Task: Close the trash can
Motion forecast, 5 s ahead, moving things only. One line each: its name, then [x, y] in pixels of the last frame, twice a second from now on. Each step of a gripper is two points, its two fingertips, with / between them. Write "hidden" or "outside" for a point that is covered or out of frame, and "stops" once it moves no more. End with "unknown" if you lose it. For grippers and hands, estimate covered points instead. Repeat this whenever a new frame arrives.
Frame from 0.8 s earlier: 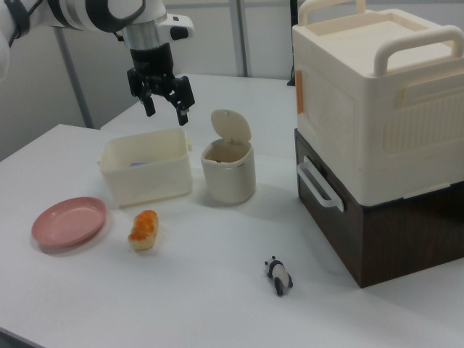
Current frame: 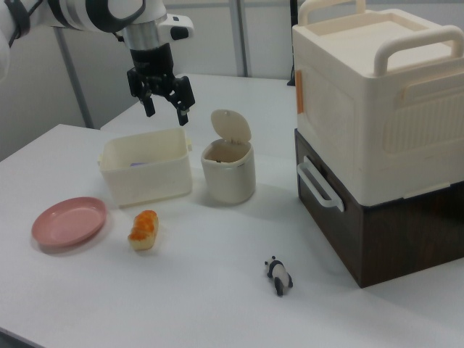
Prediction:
gripper: [184, 123]/[154, 116] [185, 123]/[154, 116] [186, 127]/[155, 120] [187, 127]/[155, 121] [190, 121]/[168, 117] [210, 114]/[210, 114] [228, 109]/[228, 109] [224, 96]/[224, 95] [233, 102]/[233, 102] [235, 108]/[235, 108] [231, 118]/[231, 118]

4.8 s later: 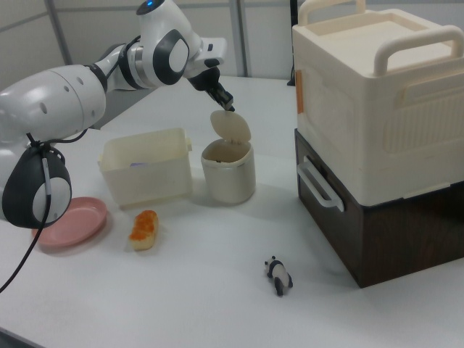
small cream trash can with hinged lid: [229, 159] [229, 164] [229, 168] [229, 171] stops
gripper: [232, 112]/[232, 112] [228, 122]/[228, 121] [225, 136]/[224, 136] [220, 144]/[220, 144] [223, 156]/[223, 156] [224, 160]/[224, 160] [224, 158]/[224, 158] [239, 130]/[239, 130] [196, 134]/[196, 134] [195, 130]/[185, 127] [207, 120]/[174, 112]

